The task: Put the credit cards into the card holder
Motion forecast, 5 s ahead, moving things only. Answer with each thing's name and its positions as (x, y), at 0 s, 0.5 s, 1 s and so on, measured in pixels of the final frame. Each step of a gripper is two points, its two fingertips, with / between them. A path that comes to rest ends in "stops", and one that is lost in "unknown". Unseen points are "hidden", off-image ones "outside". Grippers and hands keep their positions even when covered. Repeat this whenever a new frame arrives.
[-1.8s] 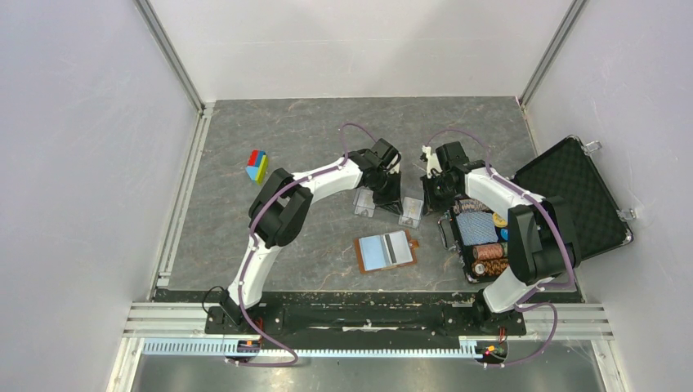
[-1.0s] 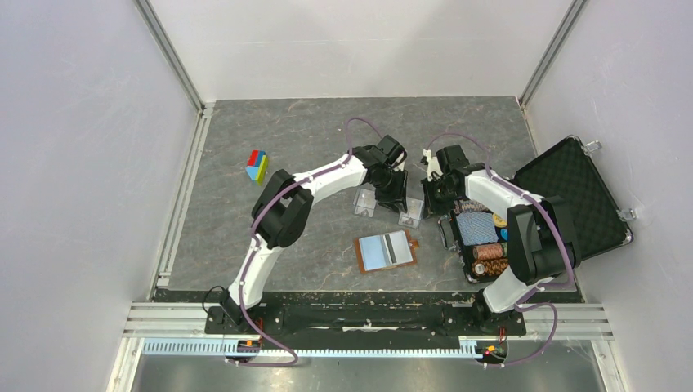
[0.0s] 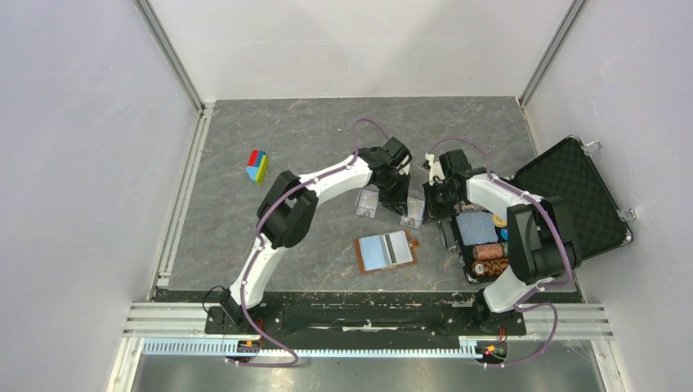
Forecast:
robot's left gripper: (404, 214)/(407, 214) (408, 208)/(415, 209) (404, 207)/(415, 209) (381, 203)/(394, 204) (393, 210)/(405, 210) (403, 209)/(414, 210) (393, 214)/(406, 217) (396, 213)/(408, 217) (396, 214)/(403, 217) stops

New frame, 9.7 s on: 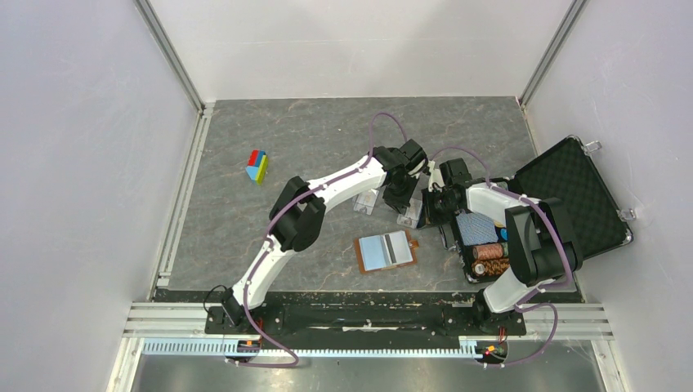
robot's left gripper: (403, 213)/(405, 213) (400, 211)/(408, 213) (397, 208)/(405, 209) (400, 206)/(407, 207) (396, 211)/(404, 211) (396, 210)/(405, 212) (388, 208)/(398, 210) (398, 209)/(400, 209) (400, 208)/(400, 208) (393, 209)/(400, 211) (387, 208)/(399, 212)

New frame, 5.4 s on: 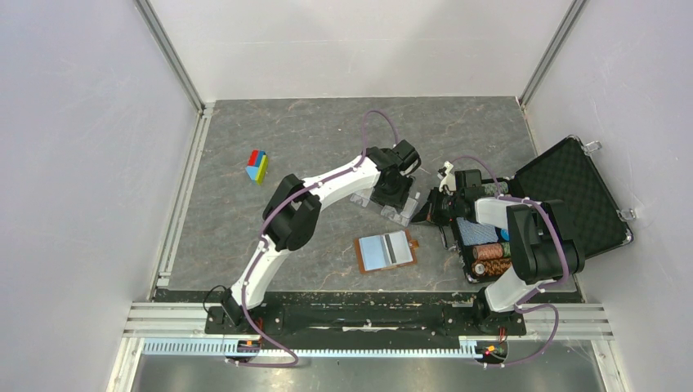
silver credit card: (403, 210) (402, 210) (402, 210) (401, 210) (400, 211) (389, 196) (385, 184) (387, 210) (392, 233) (395, 226) (396, 229)
silver credit card: hidden hidden hidden hidden hidden hidden (400, 211) (398, 209) (397, 208) (398, 204) (402, 197)
robot's left gripper: (384, 207)/(399, 212) (388, 208)/(394, 210) (399, 210)/(399, 210) (410, 211)/(410, 212) (399, 195)/(399, 195) (379, 195)/(379, 195) (383, 192)/(383, 192) (369, 206)/(377, 201) (356, 239)/(360, 238) (356, 250)/(359, 249) (356, 257)/(358, 256)
robot's right gripper: (412, 221)/(412, 221) (412, 221)/(412, 221) (412, 221)/(412, 221) (412, 221)/(412, 221) (412, 201)/(422, 203) (396, 193)/(403, 194) (386, 188)/(387, 188) (386, 198)/(386, 198) (390, 239)/(390, 239) (396, 224)/(396, 224) (397, 231)/(397, 231)

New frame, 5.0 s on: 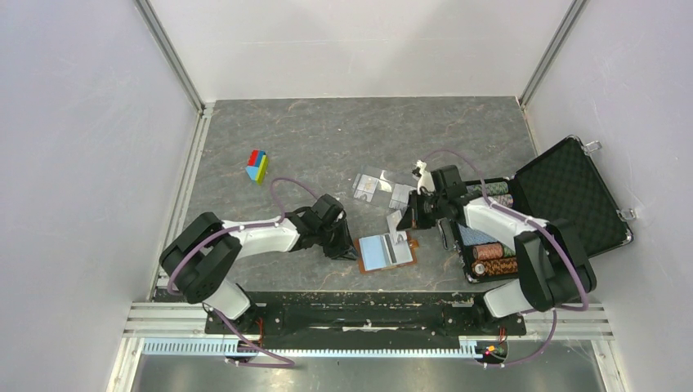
brown card holder: (386, 251) (387, 251) (388, 251) (388, 249) (389, 251) (390, 253) (398, 252) (403, 250) (405, 249) (404, 254) (404, 257)
silver credit card: (396, 227) (395, 245) (394, 246) (393, 246) (393, 248) (392, 252) (400, 251) (405, 249) (404, 250) (396, 254) (392, 256)
robot's left gripper: (356, 257)/(358, 256) (358, 258)/(358, 258) (359, 258)/(359, 258) (360, 259)/(360, 259) (361, 259)/(361, 259) (362, 258)/(362, 258) (363, 257)/(363, 257) (367, 254)/(367, 254) (374, 254)/(374, 254) (374, 252)/(374, 252) (370, 244)/(376, 241)
robot's right gripper: (397, 228)/(397, 228) (395, 244)/(395, 244) (391, 247)/(391, 247) (389, 248)/(389, 248) (389, 251)/(389, 251) (385, 255)/(387, 255) (388, 251)/(401, 251) (394, 248)/(415, 243) (399, 251)/(413, 247) (390, 261)/(395, 259) (381, 249)/(388, 248)

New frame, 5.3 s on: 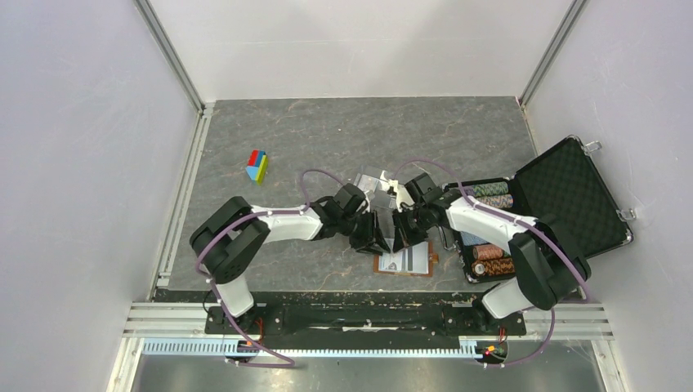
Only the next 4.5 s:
brown card holder: (404, 257) (404, 257) (401, 257) (391, 255) (382, 252) stops
robot's left gripper: (383, 252)/(389, 250) (382, 254)/(389, 252) (393, 253)/(393, 253) (374, 247)/(375, 247) (393, 245)/(401, 244) (399, 223)/(408, 220) (395, 171)/(402, 168) (389, 202)/(399, 201) (395, 201)/(397, 201) (402, 200)/(402, 200)
robot's right gripper: (394, 250)/(394, 250) (403, 257)/(403, 257) (403, 259)/(403, 259) (393, 238)/(393, 238) (399, 212)/(399, 212) (410, 195)/(411, 195) (410, 191)/(418, 191) (414, 199)/(423, 200) stops

